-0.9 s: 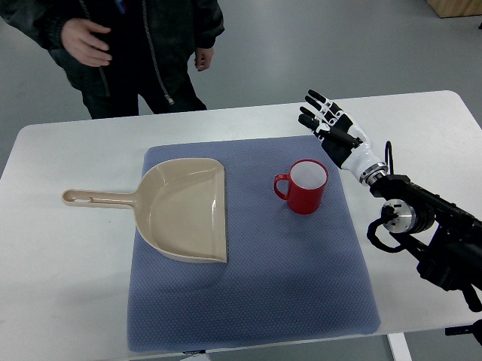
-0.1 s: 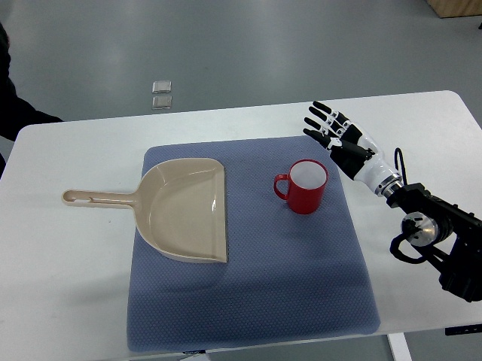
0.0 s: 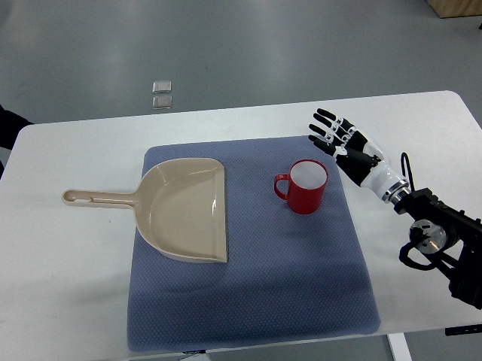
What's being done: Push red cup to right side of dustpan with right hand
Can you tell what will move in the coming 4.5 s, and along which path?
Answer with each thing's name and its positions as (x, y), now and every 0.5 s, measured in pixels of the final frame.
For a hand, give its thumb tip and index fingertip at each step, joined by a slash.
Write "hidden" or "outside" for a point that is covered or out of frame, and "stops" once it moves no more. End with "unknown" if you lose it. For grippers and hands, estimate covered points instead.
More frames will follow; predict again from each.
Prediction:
red cup: (305, 187) (305, 187) (304, 187) (295, 190) (279, 196) (264, 202) (248, 210) (238, 215) (246, 208) (246, 207)
right robot hand: (310, 138)/(318, 111) (327, 171)/(328, 135) (318, 178)/(319, 142) (295, 183)/(297, 148) (274, 187)/(277, 152) (258, 192)/(260, 155) (242, 199)/(243, 160) (233, 201)/(232, 162) (255, 177)/(258, 139) (301, 132)/(309, 98)

